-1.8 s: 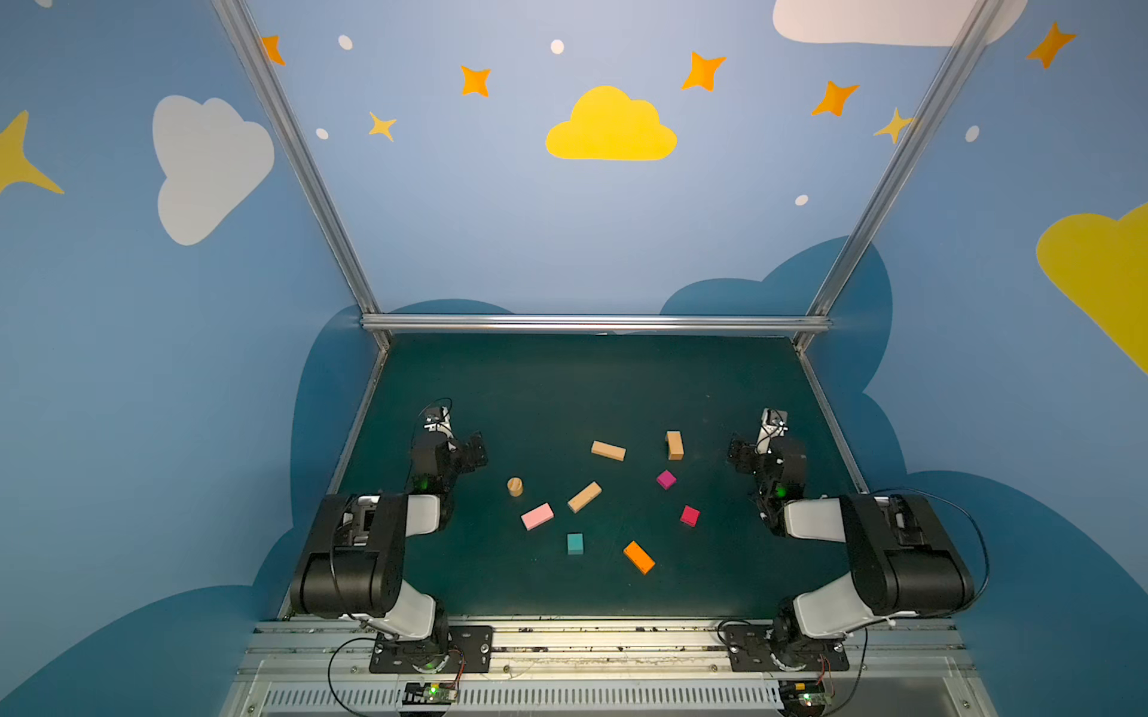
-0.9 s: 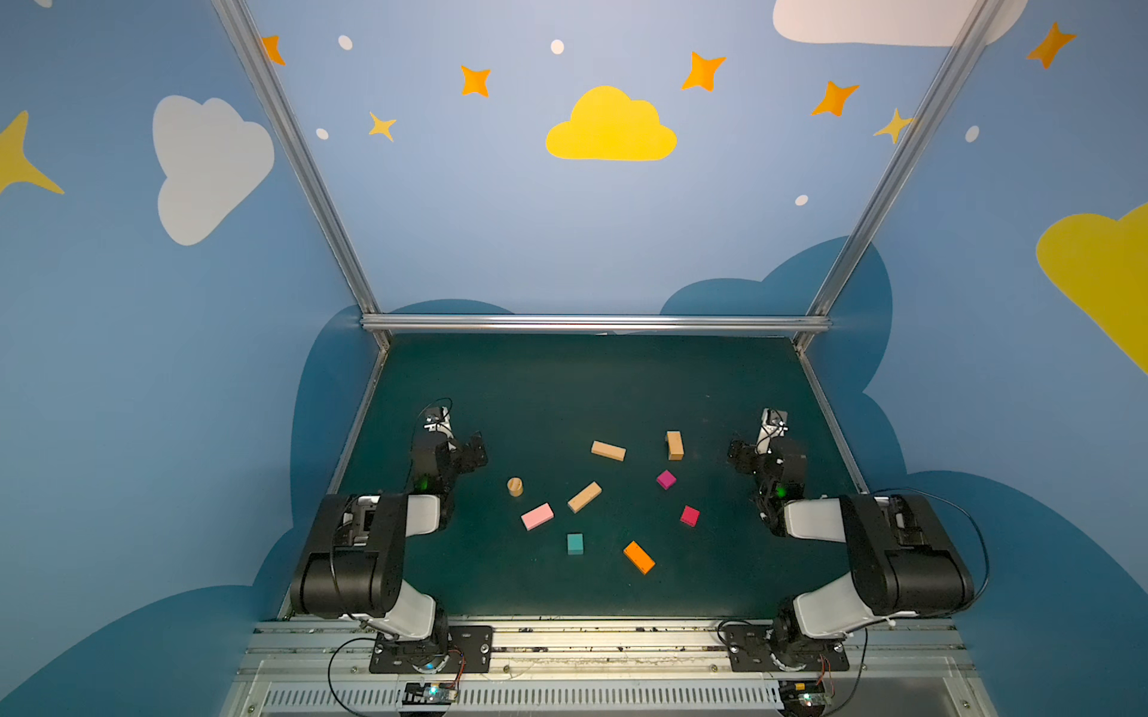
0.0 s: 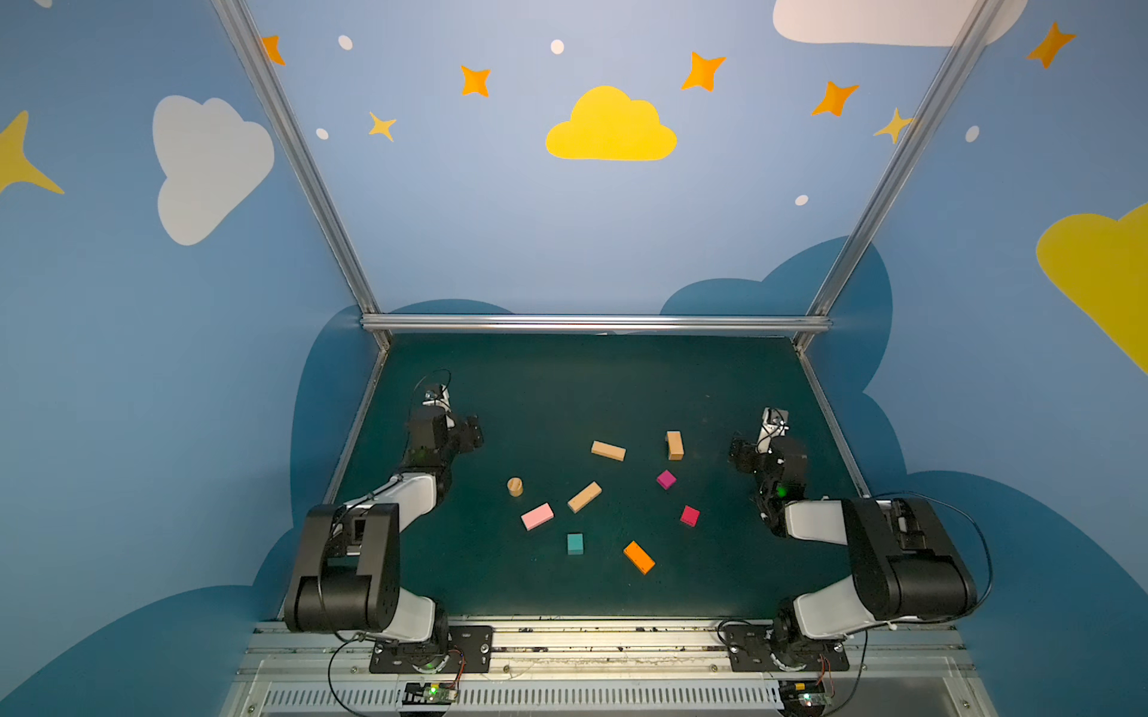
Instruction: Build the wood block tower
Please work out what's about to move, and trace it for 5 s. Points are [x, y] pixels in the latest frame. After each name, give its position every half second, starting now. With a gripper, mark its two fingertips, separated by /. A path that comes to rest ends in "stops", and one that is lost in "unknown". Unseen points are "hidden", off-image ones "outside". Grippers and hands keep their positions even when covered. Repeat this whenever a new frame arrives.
left gripper: [481, 445]/[477, 421] [495, 448]/[494, 420] [508, 451]/[511, 420] [505, 460]/[509, 424] [497, 469]/[500, 430] stops
right gripper: [734, 443]/[735, 468] [724, 435]/[726, 462] [714, 426]/[717, 456] [632, 433]/[638, 464] [585, 450]/[618, 464] [585, 454]/[635, 462] [584, 447]/[632, 458] stops

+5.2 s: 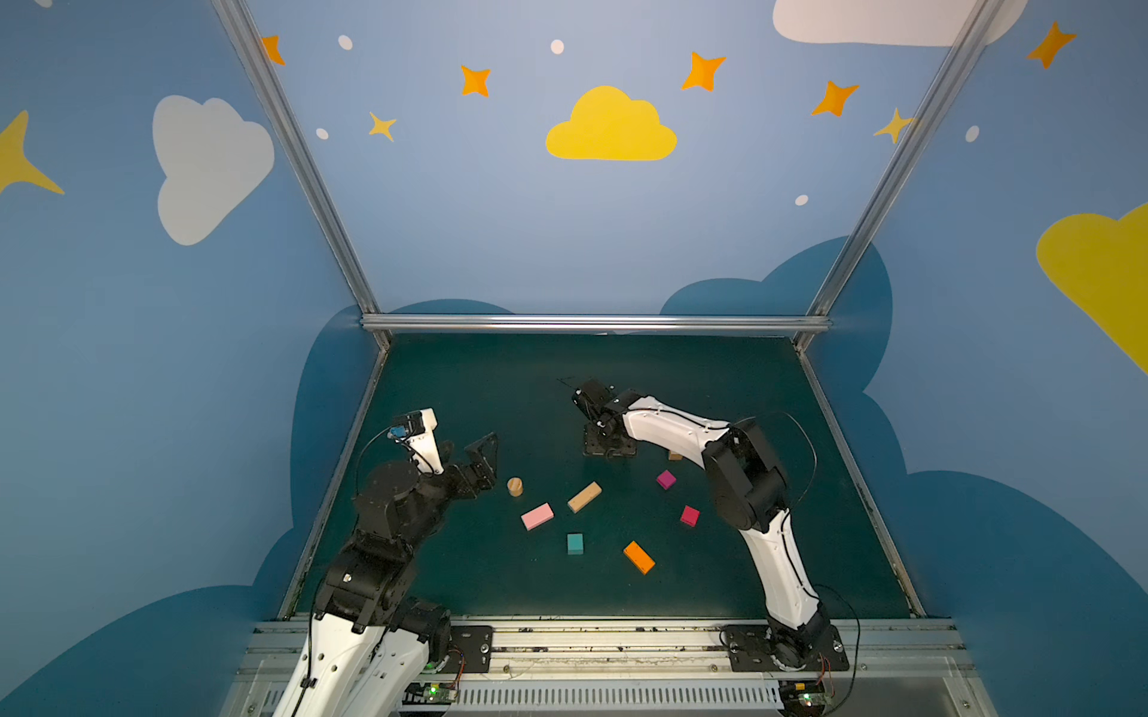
right gripper: [588, 450]/[630, 452] [585, 450]/[634, 452] [584, 450]/[638, 451] [583, 448]/[637, 448] [580, 456]/[635, 448] [573, 483]/[623, 466] [567, 507]/[611, 484] stops

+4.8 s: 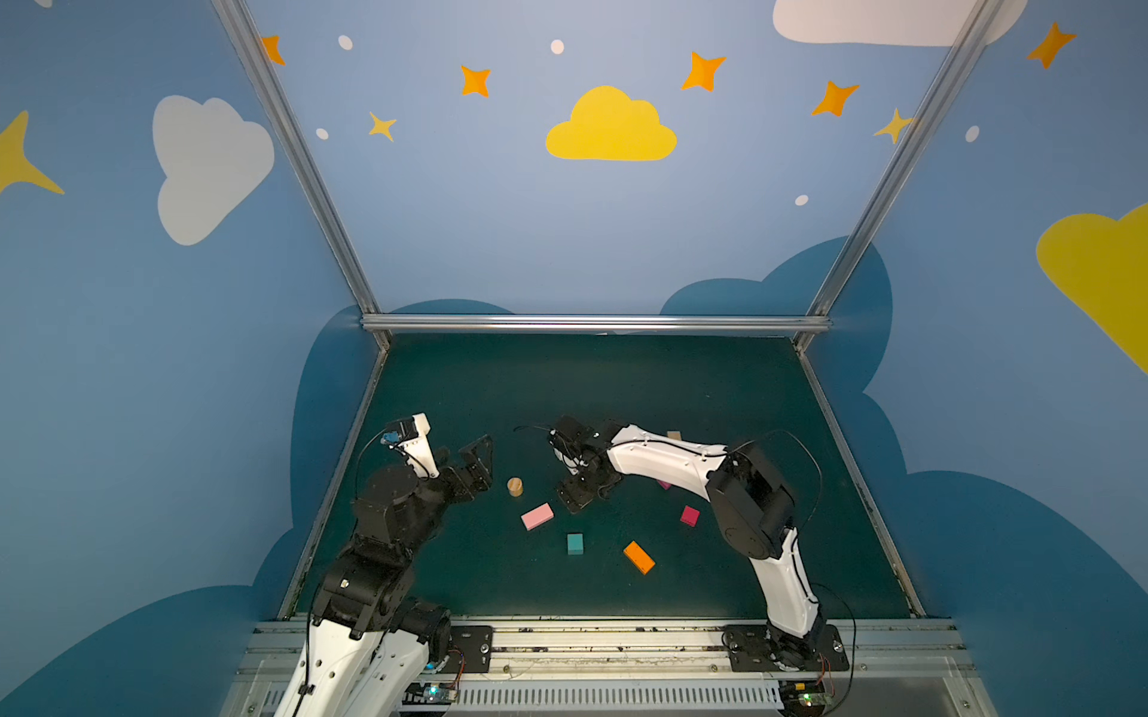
long natural wood block: [585, 497] [585, 497] [597, 491] [610, 479] [611, 472] [607, 467] stops
right gripper: [565, 507]/[608, 484] [569, 505]/[603, 486] [579, 498]/[617, 482] [590, 481]/[631, 474] [592, 471]/[633, 470] [588, 466]/[630, 467] [588, 462]/[630, 463] stops

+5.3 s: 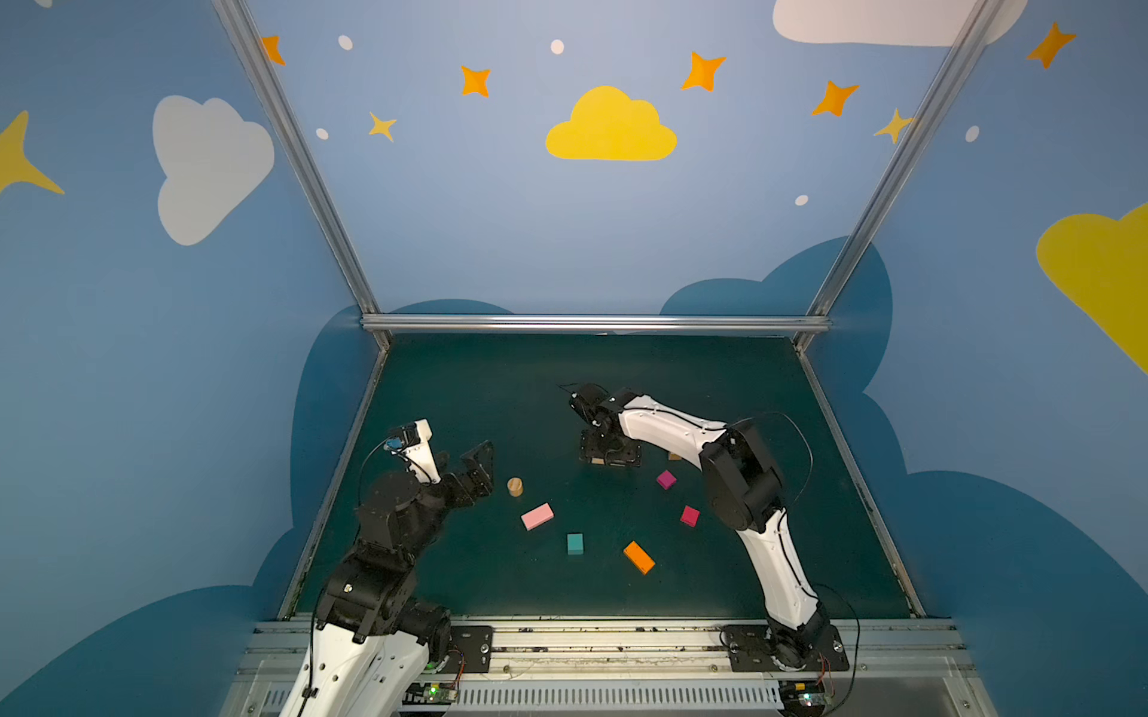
left gripper: [490, 479]/[488, 441] [490, 479]/[488, 441] [490, 479]/[488, 441] [511, 468]/[516, 436] [560, 445]/[565, 423] [574, 450]/[579, 430] [566, 455]/[575, 437] [567, 450]/[576, 432] [573, 451]/[582, 433] [579, 452]/[588, 434] [583, 453]/[592, 435]
right gripper: [581, 459]/[637, 462] [581, 457]/[637, 461] [583, 448]/[637, 452] [602, 435]/[641, 444] [635, 457]/[635, 477] [640, 457]/[644, 475] stops

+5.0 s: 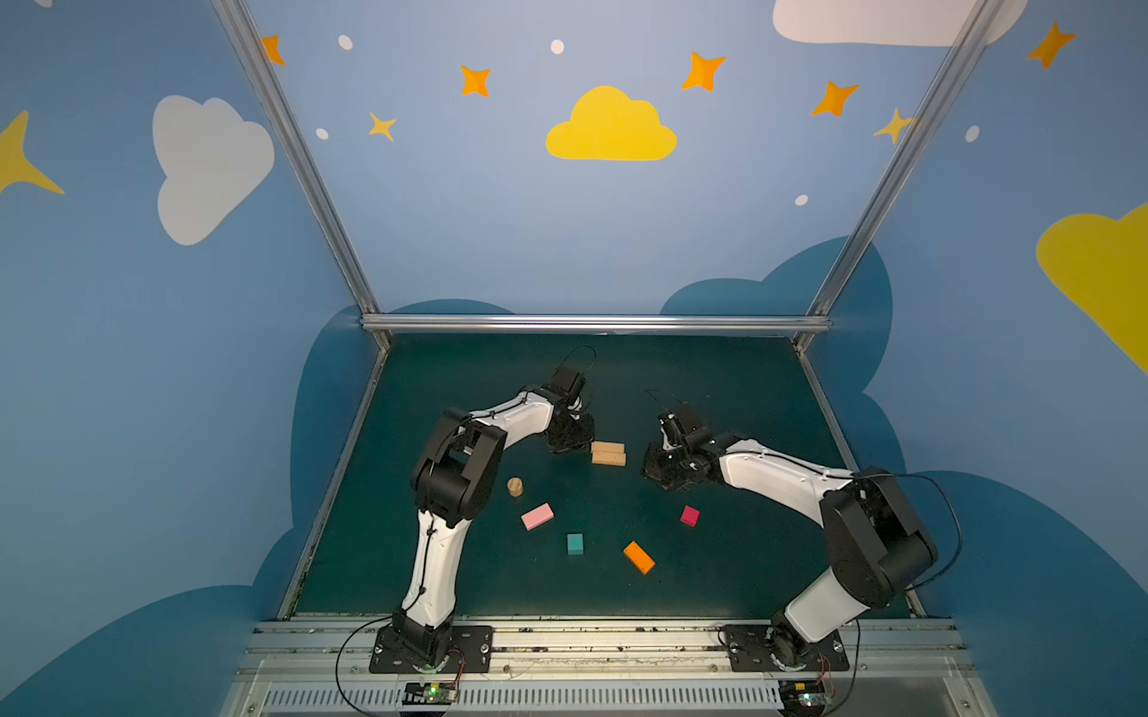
short thick natural wood block: hidden hidden hidden hidden [674, 445] [674, 445] [674, 445] [674, 445] [672, 445] [660, 449] [648, 453]
left gripper: [583, 454]/[592, 436] [585, 454]/[594, 436] [585, 454]/[594, 436] [574, 446]/[582, 428] [564, 439]/[569, 419] [557, 439]/[561, 418] [553, 441]/[556, 418] [553, 441]/[556, 418] [551, 441]/[555, 418] [544, 444]/[548, 419] [537, 447]/[541, 420]
right gripper: [646, 462]/[651, 480] [646, 462]/[651, 480] [646, 462]/[651, 480] [649, 459]/[654, 479] [669, 455]/[673, 476] [675, 431]/[697, 450] [675, 410]/[714, 426] [669, 419]/[703, 432] [666, 426]/[686, 442] [652, 433]/[671, 449] [638, 440]/[656, 456]

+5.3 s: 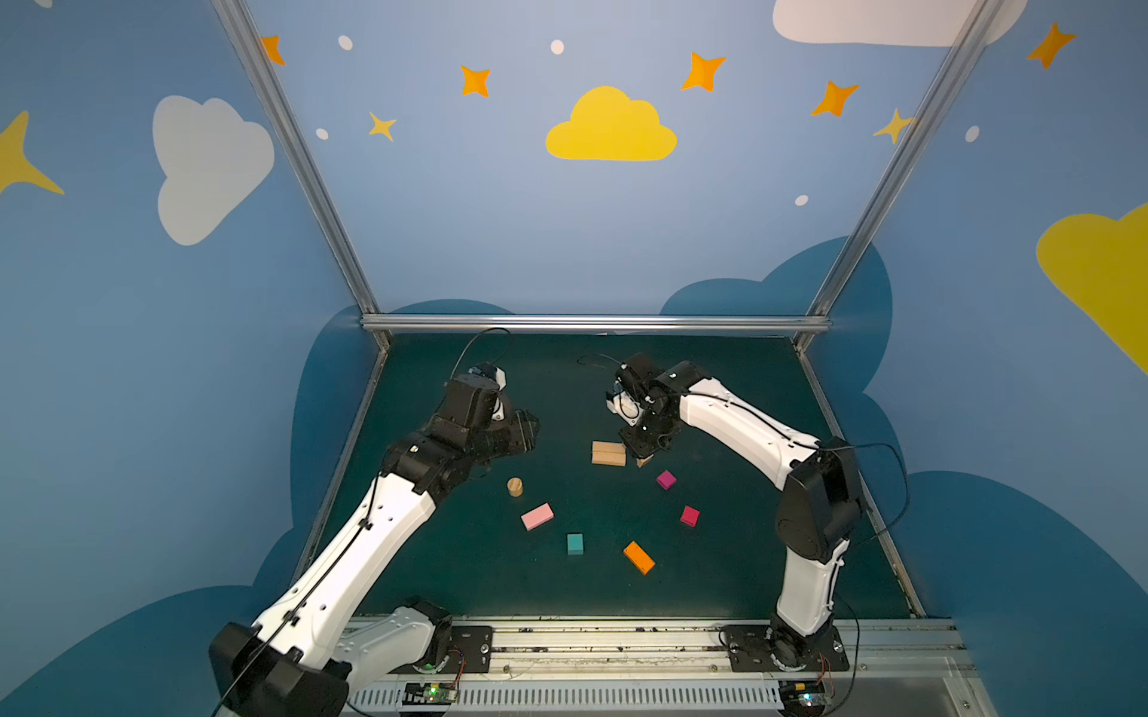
short thick natural wood block: [640, 455] [609, 489] [595, 504] [588, 509] stops
left gripper: [533, 448]/[536, 421] [503, 467]/[507, 433] [497, 471]/[500, 436] [497, 471]/[501, 436] [498, 471]/[502, 436] [498, 471]/[503, 436] [507, 473]/[514, 439] [529, 477]/[539, 447] [553, 486]/[552, 461] [579, 498]/[558, 479] [605, 511]/[563, 497]
right gripper: [630, 445]/[648, 461] [599, 480]/[622, 494] [582, 497]/[610, 508] [573, 504]/[604, 513] [571, 505]/[604, 515] [570, 505]/[603, 517] [585, 491]/[616, 507] [626, 455]/[649, 480] [652, 438]/[669, 468] [668, 433]/[681, 465] [683, 428]/[692, 462]

